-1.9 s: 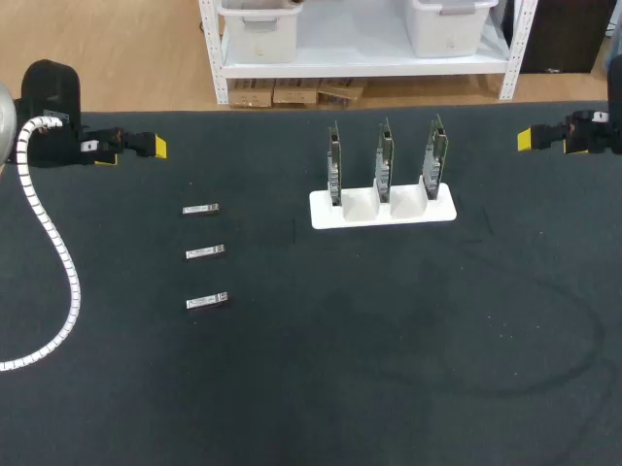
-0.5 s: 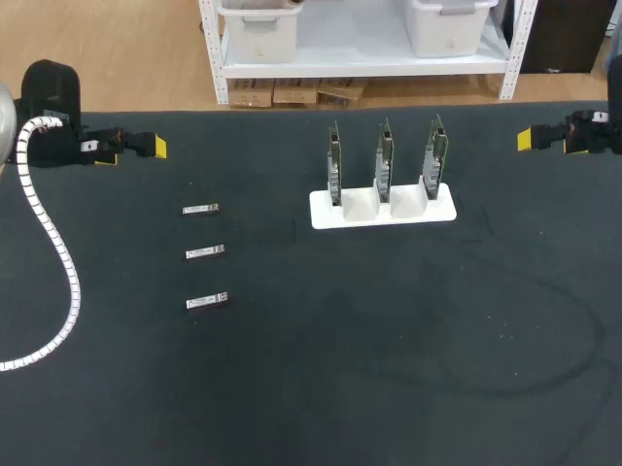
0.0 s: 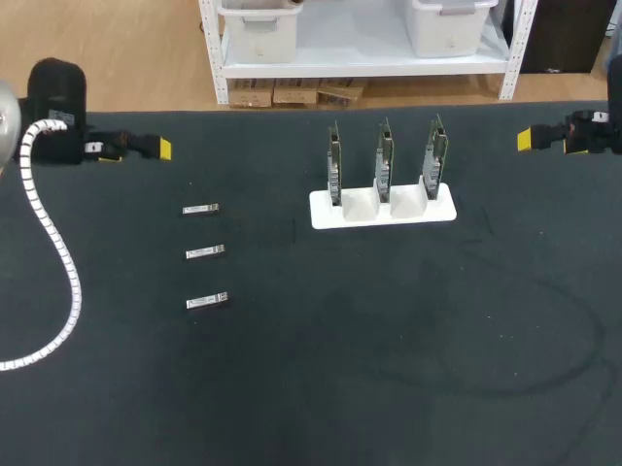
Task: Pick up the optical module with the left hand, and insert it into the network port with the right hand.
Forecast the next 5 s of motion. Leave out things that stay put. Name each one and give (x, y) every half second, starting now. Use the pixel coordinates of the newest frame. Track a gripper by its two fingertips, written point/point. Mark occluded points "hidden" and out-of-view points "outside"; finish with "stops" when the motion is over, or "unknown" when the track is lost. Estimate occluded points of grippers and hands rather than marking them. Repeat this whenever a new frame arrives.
robot's left gripper: (118, 156)/(164, 154) (136, 147)/(171, 168) (150, 143)/(172, 169) (154, 142)/(175, 166) (154, 142)/(175, 166) (154, 142)/(174, 166) (153, 138)/(168, 171) (159, 170)/(169, 203) (183, 188)/(183, 226) (190, 187)/(189, 223) (183, 194)/(185, 233)

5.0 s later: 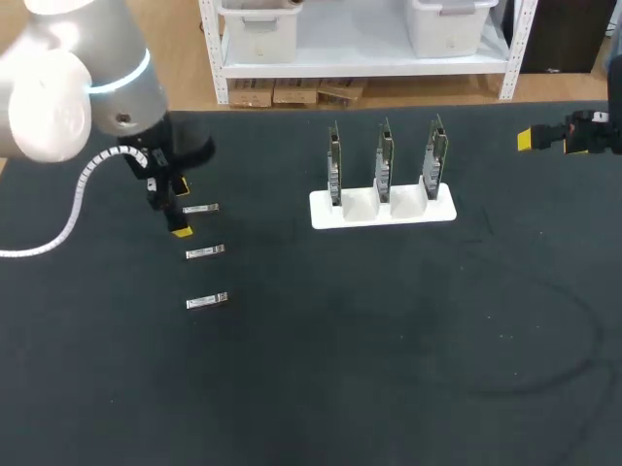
silver optical module: (200, 209) (200, 209) (200, 209) (200, 209) (200, 209) (200, 209) (200, 209) (200, 200) (194, 155) (197, 121) (211, 99)
robot's left gripper: (183, 194)/(185, 233) (188, 193)/(190, 233) (184, 192)/(187, 230) (182, 190)/(185, 229) (182, 192)/(186, 230) (186, 195)/(190, 233) (185, 205)/(187, 224) (186, 210)/(187, 215) (184, 149)/(186, 154) (175, 146)/(177, 151) (209, 106)/(211, 111)

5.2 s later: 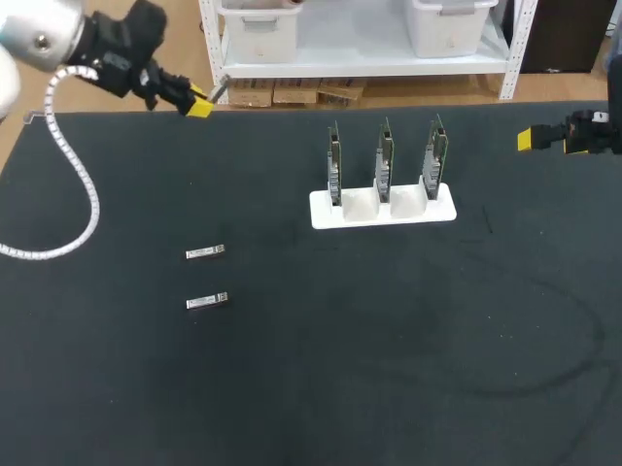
silver optical module: (218, 91) (238, 81) (258, 70) (267, 68) (273, 72) (300, 79) (319, 95) (326, 96) (332, 96) stops
robot's left gripper: (208, 103)/(210, 108) (199, 109)/(200, 114) (257, 86)/(258, 92) (266, 85)/(266, 90) (263, 89)/(263, 94) (300, 97)/(301, 102) (316, 112)/(317, 117) (333, 120)/(333, 125) stops

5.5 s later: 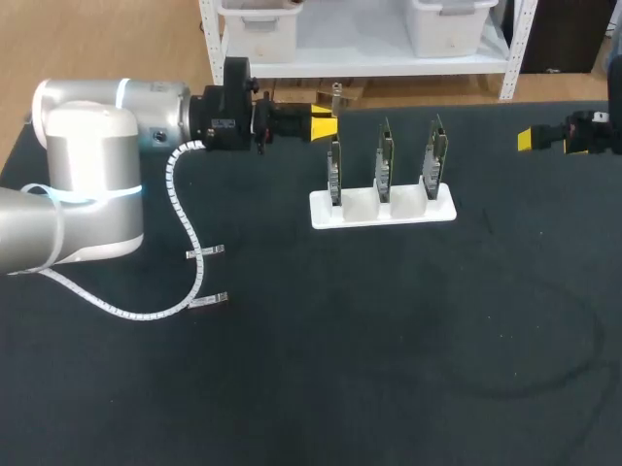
robot's right gripper: (522, 144)/(565, 148) (522, 144)/(565, 148) (522, 144)/(565, 148) (522, 144)/(565, 148) (522, 144)/(565, 148) (522, 144)/(565, 148) (522, 144)/(565, 148) (522, 144)/(565, 148) (511, 133)/(553, 126) (487, 125)/(524, 106) (470, 116)/(503, 87)

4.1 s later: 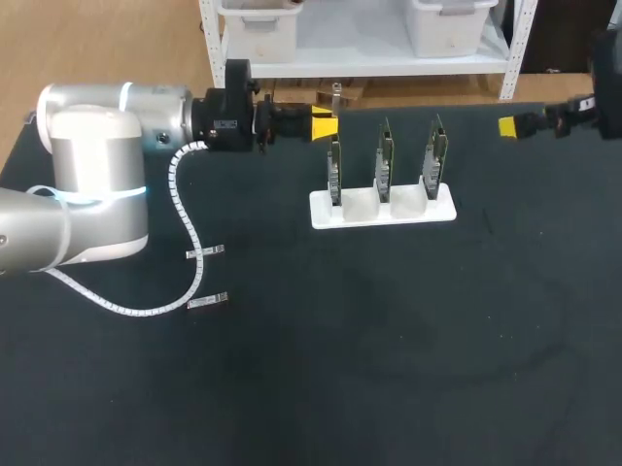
robot's right gripper: (505, 128)/(546, 116) (485, 126)/(521, 106) (456, 107)/(486, 73) (413, 108)/(431, 62) (421, 107)/(429, 63) (392, 105)/(389, 62) (378, 116)/(375, 75) (357, 118)/(354, 76) (341, 113)/(337, 72) (337, 115)/(331, 74) (336, 114)/(331, 75)

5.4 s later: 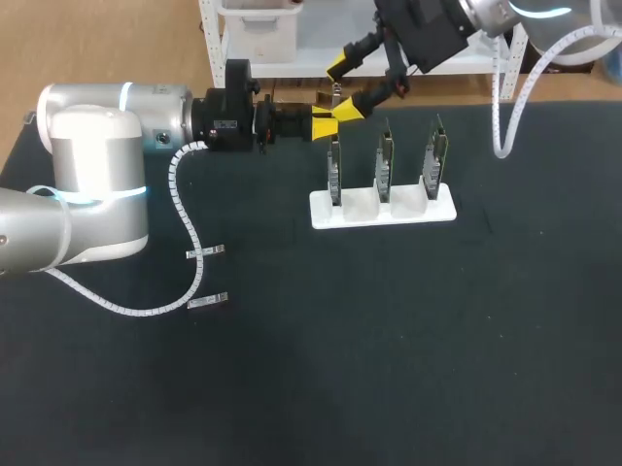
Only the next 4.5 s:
silver optical module: (336, 101) (336, 101) (335, 103) (341, 106) (344, 108) stops
robot's left gripper: (336, 119)/(336, 123) (336, 119)/(336, 123) (335, 113)/(337, 130) (341, 103)/(343, 135) (329, 103)/(337, 136) (325, 102)/(336, 139) stops
robot's right gripper: (336, 114)/(330, 75) (333, 99)/(331, 87) (334, 95)/(333, 89) (341, 97)/(340, 91) (344, 98)/(343, 92) (342, 100)/(341, 94) (342, 101)/(341, 94) (341, 103)/(339, 97) (341, 102)/(340, 96) (346, 100)/(344, 94)

